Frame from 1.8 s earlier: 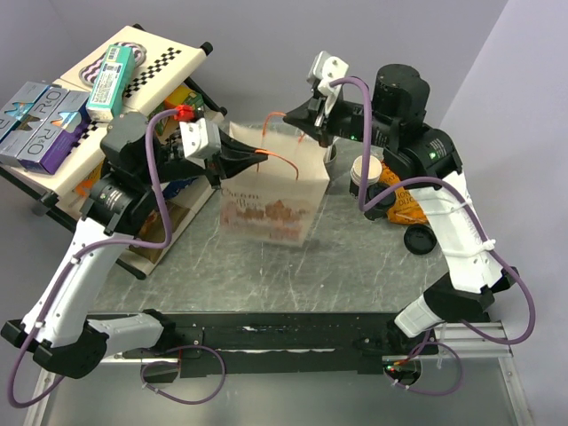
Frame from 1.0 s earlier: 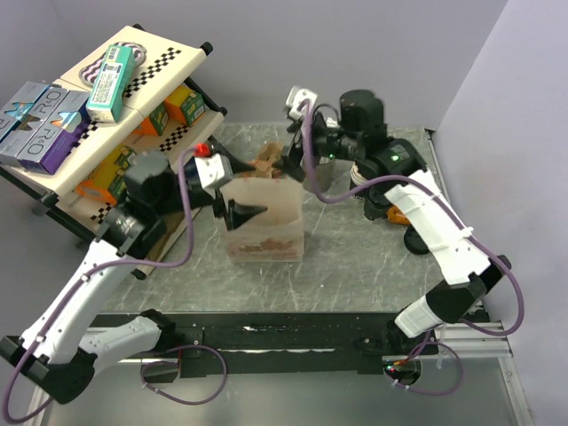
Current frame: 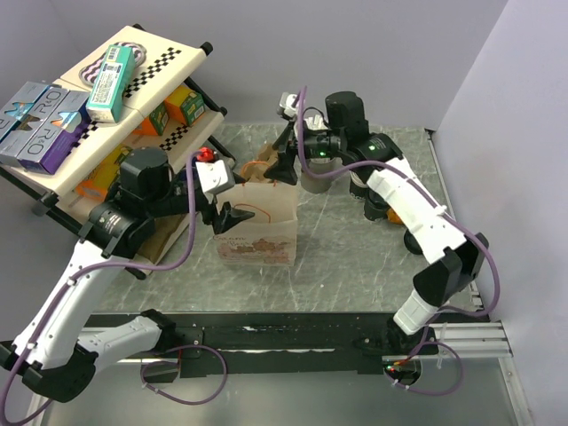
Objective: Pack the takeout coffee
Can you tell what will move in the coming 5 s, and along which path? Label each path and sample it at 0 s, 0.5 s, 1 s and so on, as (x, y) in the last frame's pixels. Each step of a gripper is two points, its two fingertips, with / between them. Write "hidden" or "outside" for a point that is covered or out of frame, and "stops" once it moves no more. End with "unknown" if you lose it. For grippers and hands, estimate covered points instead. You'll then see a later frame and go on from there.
paper bag with orange handles: (257, 224) (258, 195) (260, 166) (260, 158) (258, 212) (251, 228) (250, 271) (252, 249) (254, 237) stops
robot's left gripper: (245, 181)/(255, 213) (255, 175)/(255, 175) (247, 120)/(247, 120) (246, 104)/(246, 104) (243, 126)/(258, 163) (225, 152)/(246, 193) (235, 184)/(249, 218) (228, 124)/(249, 164) (234, 153)/(255, 186) (247, 148)/(266, 161) (246, 153)/(264, 166)
robot's right gripper: (264, 174)/(272, 148) (262, 136)/(262, 136) (273, 79)/(273, 79) (277, 62)/(277, 62) (260, 126)/(273, 100) (277, 159)/(293, 129) (275, 170)/(286, 139) (286, 155)/(303, 124) (279, 176)/(291, 153) (275, 177)/(286, 160) (304, 169)/(317, 151)

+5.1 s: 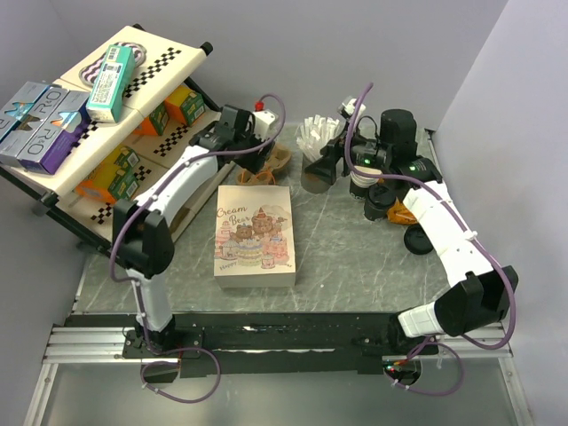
paper bag with orange handles: (255, 235) (254, 237) (254, 235) (255, 232) (252, 242) (251, 231) (252, 206) (236, 179) (233, 170) (236, 173) (262, 183)
robot's left gripper: (246, 155)/(262, 167) (244, 166)/(253, 173) (251, 165)/(251, 165) (249, 179)/(249, 179) (242, 197)/(248, 206) (232, 192)/(240, 203) (231, 179)/(231, 179) (213, 116)/(213, 116) (217, 106)/(217, 106) (220, 104)/(220, 104) (212, 149)/(241, 177)
robot's right gripper: (305, 168)/(320, 151) (310, 170)/(325, 154) (311, 170)/(325, 153) (306, 165)/(319, 148) (276, 198)/(282, 178) (253, 196)/(261, 174) (247, 162)/(247, 162) (258, 99)/(258, 99) (260, 93)/(260, 93) (263, 91)/(263, 91) (254, 133)/(266, 111)

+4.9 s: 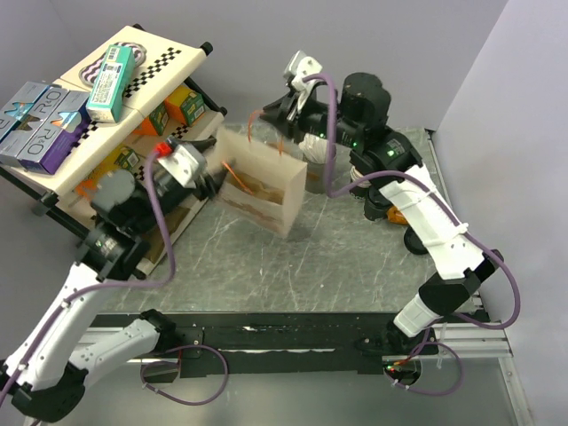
paper bag with orange handles: (260, 180) (270, 194) (270, 194) (268, 227) (267, 242) (266, 221) stops
robot's left gripper: (215, 139)/(236, 160) (216, 191)/(240, 218) (215, 138)/(244, 166) (182, 101)/(219, 123) (193, 132)/(225, 157) (225, 152)/(245, 180) (240, 141)/(258, 168) (256, 139)/(264, 154) (264, 146)/(264, 146) stops
robot's right gripper: (259, 116)/(263, 109) (279, 153)/(297, 132) (272, 138)/(288, 113) (263, 182)/(263, 182) (263, 226)/(263, 226) (274, 196)/(281, 162) (352, 177)/(371, 155) (370, 185)/(388, 169) (374, 190)/(392, 175) (369, 197)/(388, 183) (369, 199)/(388, 186)

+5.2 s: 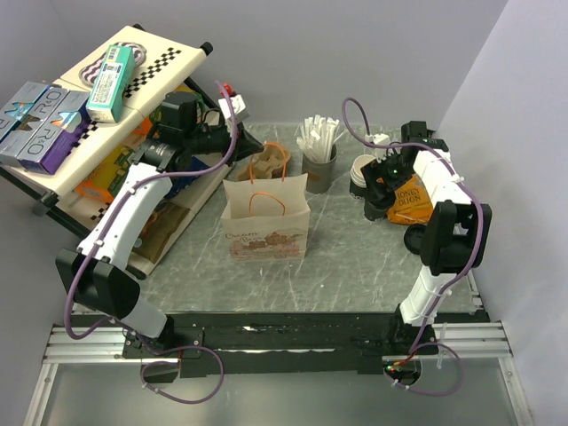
paper bag with orange handles: (266, 219) (266, 219) (266, 219) (267, 220) (264, 226) (266, 232) (268, 237) (269, 237) (268, 242) stops
black lidded coffee cup: (379, 201) (380, 201) (374, 194) (354, 183) (322, 188) hidden hidden hidden hidden hidden hidden
robot's left gripper: (264, 149)/(264, 149) (255, 150)/(262, 169) (262, 149)/(267, 166) (276, 158)/(276, 158) (267, 170)/(267, 170) (269, 187)/(269, 187) (274, 188)/(274, 188) (271, 188)/(271, 188) (277, 202)/(277, 202) (280, 213)/(280, 213) (281, 212)/(281, 212)
robot's right gripper: (369, 199)/(387, 187) (372, 197)/(390, 184) (373, 197)/(392, 182) (359, 188)/(376, 164) (328, 197)/(334, 158) (303, 239)/(296, 199) (282, 241)/(276, 205) (280, 241)/(274, 208) (283, 264)/(274, 232) (283, 268)/(273, 238) (283, 256)/(272, 227)

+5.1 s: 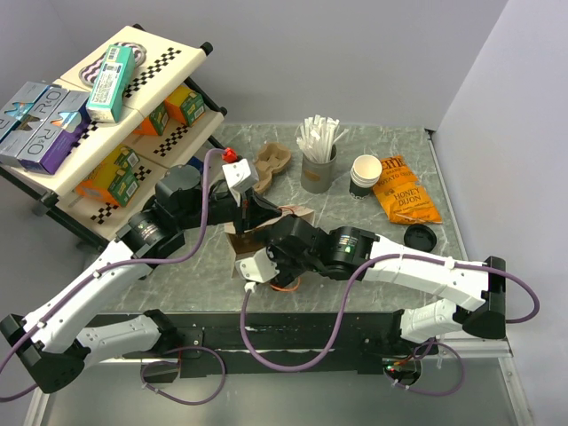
paper bag with orange handles: (269, 243) (269, 246) (269, 247) (269, 247) (270, 248) (273, 239) (275, 232) (277, 230) (279, 229) (279, 227) (278, 222)
robot's left gripper: (281, 212)/(281, 212) (279, 204)/(279, 204) (278, 201)/(278, 201) (280, 206)/(280, 206) (281, 207)/(281, 207) (282, 206)/(282, 206) (276, 190)/(278, 194) (258, 186)/(269, 206) (255, 199)/(263, 214) (259, 207)/(263, 216) (261, 207)/(261, 207)
robot's right gripper: (283, 256)/(272, 227) (286, 268)/(272, 240) (282, 271)/(269, 243) (283, 266)/(273, 237) (282, 264)/(270, 237) (287, 252)/(276, 227) (289, 245)/(278, 219) (289, 242)/(278, 216) (290, 241)/(279, 215) (292, 240)/(281, 215) (294, 235)/(283, 209)

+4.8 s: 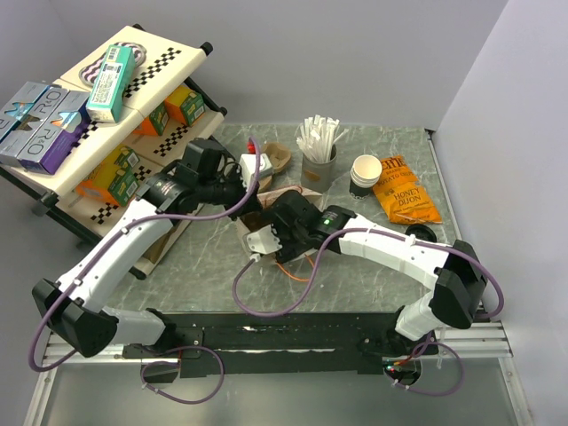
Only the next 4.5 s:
paper bag with orange handles: (279, 225) (277, 218) (273, 217) (270, 217) (268, 217) (268, 212) (268, 208) (268, 206) (269, 204) (267, 209)
robot's left gripper: (262, 207)/(262, 208) (260, 202)/(260, 202) (260, 200)/(260, 200) (259, 200)/(259, 200) (257, 200)/(257, 200) (256, 195)/(256, 195) (254, 194)/(254, 194) (253, 195)/(253, 195) (252, 198)/(252, 198) (251, 192)/(251, 192)
robot's right gripper: (293, 238)/(282, 212) (293, 230)/(281, 205) (287, 223)/(274, 198) (287, 228)/(273, 205) (286, 226)/(270, 203) (286, 223)/(271, 201) (288, 217)/(275, 193) (289, 215)/(278, 190) (289, 217)/(280, 191) (291, 212)/(281, 187)

